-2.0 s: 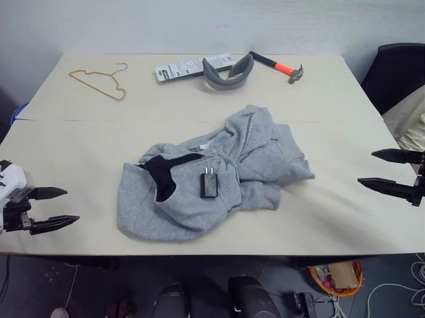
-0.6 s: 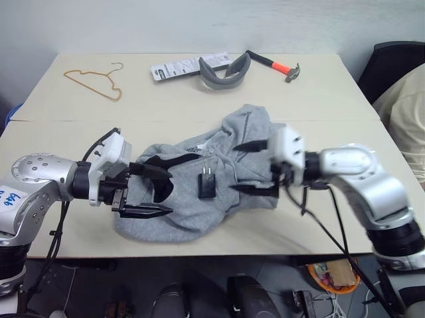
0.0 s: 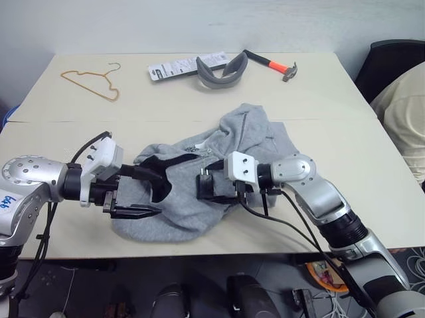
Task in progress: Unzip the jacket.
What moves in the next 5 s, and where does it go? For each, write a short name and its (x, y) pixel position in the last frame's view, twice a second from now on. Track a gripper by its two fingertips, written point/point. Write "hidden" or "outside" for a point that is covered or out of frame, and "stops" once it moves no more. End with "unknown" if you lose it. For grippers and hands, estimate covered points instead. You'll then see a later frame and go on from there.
gray zip-up hooded jacket: (206, 175) (211, 174) (206, 176) (202, 176) (210, 175) (203, 176) (195, 170) (193, 170) (194, 170) (188, 164) (187, 169)
black plug-in charger: (205, 185) (244, 168) (387, 185) (382, 192) hidden hidden hidden hidden hidden (376, 189) (376, 189)
green and white hang tag: (201, 145) (206, 145) (200, 146) (195, 146) (202, 146) (195, 148) (189, 146) (189, 146) (192, 145) (191, 141) (192, 148)
left gripper: (162, 177)/(162, 211) (173, 170)/(175, 204) (209, 172)/(207, 211) (198, 184)/(195, 222) (186, 199)/(181, 233) (172, 203)/(170, 211) (144, 187)/(143, 193) (144, 187)/(143, 193) (147, 187)/(145, 193) (118, 170)/(118, 177) (112, 176)/(112, 187)
right gripper: (205, 168)/(203, 199) (243, 152)/(240, 181) (381, 180)/(369, 187) (387, 185)/(372, 187) (309, 160)/(303, 192) (296, 168)/(292, 178) (301, 174)/(302, 177) (292, 178)/(291, 182) (282, 171)/(281, 179) (311, 169)/(311, 176) (313, 189)/(312, 203)

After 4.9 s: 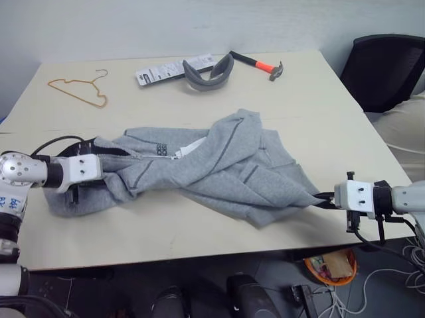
gray zip-up hooded jacket: (188, 169) (184, 170) (185, 169) (185, 169) (197, 170) (205, 171) (206, 169) (207, 169) (203, 174) (192, 177) (189, 176)
black plug-in charger: (376, 189) hidden (380, 189) hidden hidden (382, 191) (385, 193) (385, 194) (379, 191) stops
green and white hang tag: (193, 147) (190, 150) (193, 148) (194, 148) (199, 153) (202, 160) (204, 159) (204, 160) (197, 166) (188, 162) (187, 160)
left gripper: (112, 175)/(111, 182) (114, 182)/(116, 208) (127, 186)/(127, 214) (136, 182)/(139, 209) (120, 184)/(120, 210) (106, 184)/(104, 209) (111, 186)/(109, 203) (109, 192)/(108, 198) (98, 195)/(98, 200) (101, 195)/(105, 216) (124, 180)/(127, 209)
right gripper: (312, 195)/(312, 204) (319, 166)/(312, 198) (294, 172)/(290, 191) (280, 183)/(274, 199) (315, 186)/(308, 195) (321, 200)/(317, 209) (321, 193)/(317, 202) (323, 191)/(319, 199) (325, 210)/(323, 214) (335, 186)/(326, 212) (286, 142)/(287, 172)

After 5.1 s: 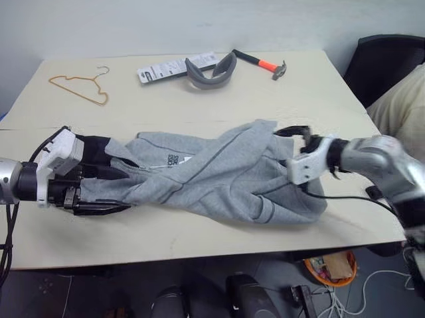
gray zip-up hooded jacket: (189, 176) (176, 175) (177, 175) (179, 175) (186, 176) (188, 182) (189, 188) (195, 189) (195, 190) (194, 189) (189, 190)
green and white hang tag: (187, 160) (173, 160) (174, 160) (177, 160) (187, 159) (197, 159) (206, 158) (213, 158) (216, 158) (213, 157) (206, 157)
left gripper: (129, 176)/(131, 206) (134, 174)/(139, 203) (139, 170)/(145, 199) (146, 163)/(150, 193) (147, 159)/(151, 189) (145, 155)/(149, 184) (144, 152)/(147, 180) (149, 157)/(150, 185) (140, 145)/(143, 173) (153, 150)/(154, 176) (152, 152)/(153, 177)
right gripper: (273, 133)/(278, 162) (241, 119)/(249, 144) (247, 129)/(250, 153) (251, 140)/(244, 150) (242, 154)/(239, 158) (246, 192)/(239, 200) (250, 231)/(240, 241) (265, 244)/(256, 266) (286, 190)/(291, 233) (235, 146)/(235, 174) (212, 140)/(212, 165)

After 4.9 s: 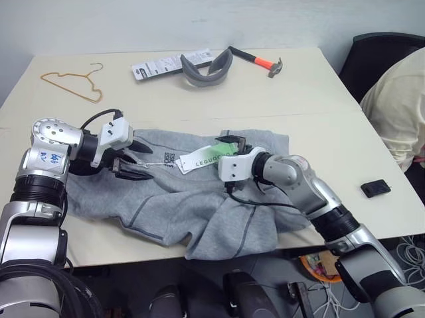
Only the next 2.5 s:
black plug-in charger: (375, 188) (371, 185) (367, 184) (369, 185) stops
green and white hang tag: (207, 157) (203, 158) (199, 150) (268, 142) (338, 134) (390, 131)
left gripper: (153, 152)/(154, 177) (147, 152)/(148, 178) (146, 156)/(148, 182) (146, 158)/(149, 182) (145, 160)/(149, 183) (142, 161)/(149, 184)
right gripper: (214, 138)/(213, 164) (202, 145)/(205, 168) (195, 142)/(197, 149) (266, 139)/(268, 145) (337, 136)/(339, 141) (393, 133)/(393, 138)

